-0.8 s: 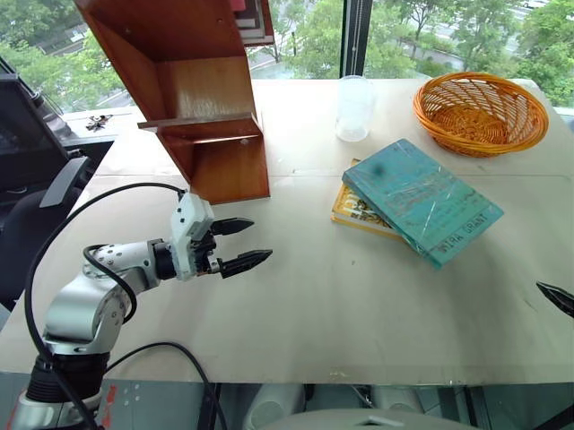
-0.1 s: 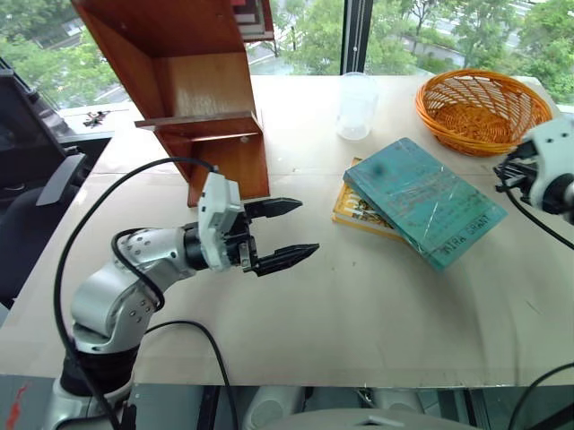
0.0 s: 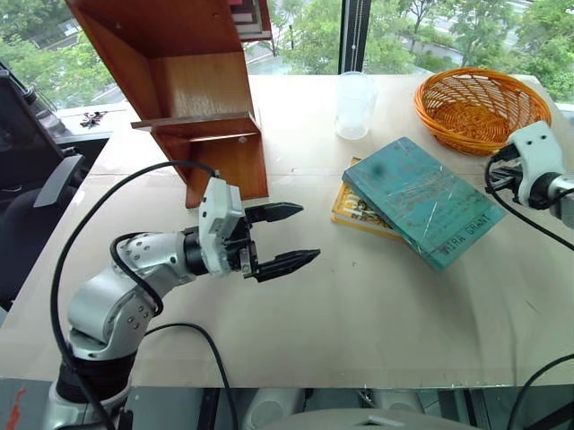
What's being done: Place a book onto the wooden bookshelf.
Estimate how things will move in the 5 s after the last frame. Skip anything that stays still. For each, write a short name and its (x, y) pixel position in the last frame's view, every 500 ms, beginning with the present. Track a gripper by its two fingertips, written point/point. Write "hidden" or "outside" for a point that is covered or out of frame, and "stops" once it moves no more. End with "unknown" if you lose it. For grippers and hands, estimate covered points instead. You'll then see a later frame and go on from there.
teal book: (422, 199) (392, 202) (393, 203) (394, 204) (395, 205) (321, 150) (247, 94) (211, 83) (199, 102) (210, 102) (218, 101)
left gripper: (304, 208)/(321, 251) (300, 219)/(319, 260) (330, 218)/(341, 247) (360, 217)/(363, 235) (381, 215)/(378, 223) (307, 155)/(306, 170) (232, 94)/(235, 116) (188, 82)/(194, 109) (163, 102)/(172, 133) (232, 144)/(261, 175) (294, 185)/(321, 202)
right gripper: (489, 175)/(485, 190) (437, 182)/(439, 197) (461, 200)/(450, 227) (486, 218)/(461, 258) (502, 232)/(466, 282) (490, 189)/(457, 238) (477, 147)/(447, 193) (471, 123)/(443, 170) (470, 111)/(443, 159) (477, 109)/(450, 162) (486, 125)/(457, 176)

